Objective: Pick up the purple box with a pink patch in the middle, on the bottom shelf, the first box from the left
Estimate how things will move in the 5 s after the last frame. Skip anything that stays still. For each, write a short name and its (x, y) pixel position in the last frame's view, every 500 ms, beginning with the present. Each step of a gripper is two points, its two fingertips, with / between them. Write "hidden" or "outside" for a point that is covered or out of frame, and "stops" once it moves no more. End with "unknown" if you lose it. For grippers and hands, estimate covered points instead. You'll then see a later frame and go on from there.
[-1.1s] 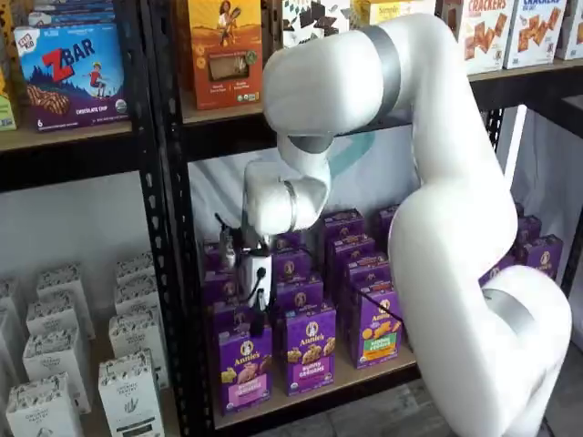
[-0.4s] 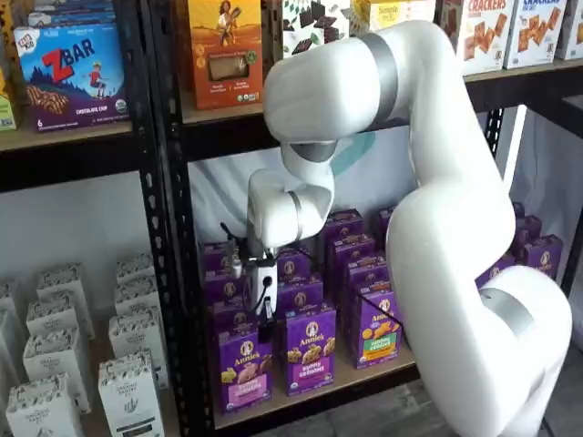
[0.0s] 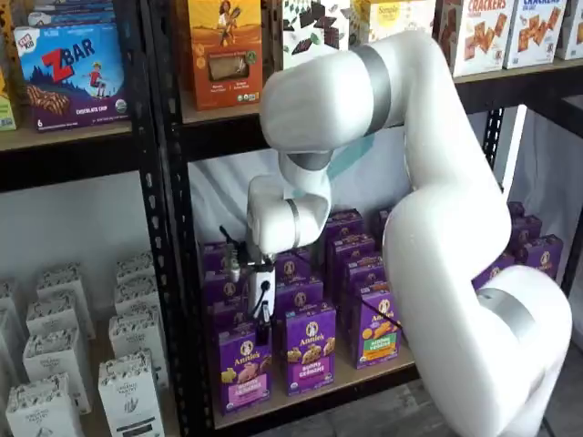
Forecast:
white gripper with black fingers: (261, 345)/(254, 326) (258, 348)/(252, 330) (258, 355)/(251, 336) (257, 362)/(251, 344) (257, 365)/(251, 348) (256, 365)/(251, 349) (256, 365)/(251, 352) (256, 365)/(251, 355) stops

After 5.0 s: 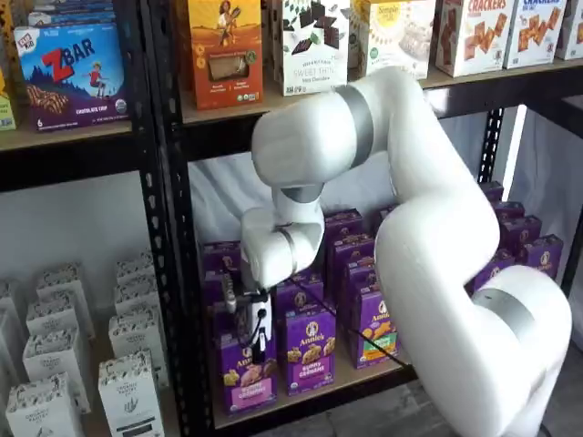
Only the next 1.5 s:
purple box with pink patch: (249, 373) (259, 373) (271, 361) (280, 346)
white gripper with black fingers: (259, 364)/(255, 355) (269, 361)/(265, 352) (282, 346)/(278, 338) (291, 330)/(286, 323)

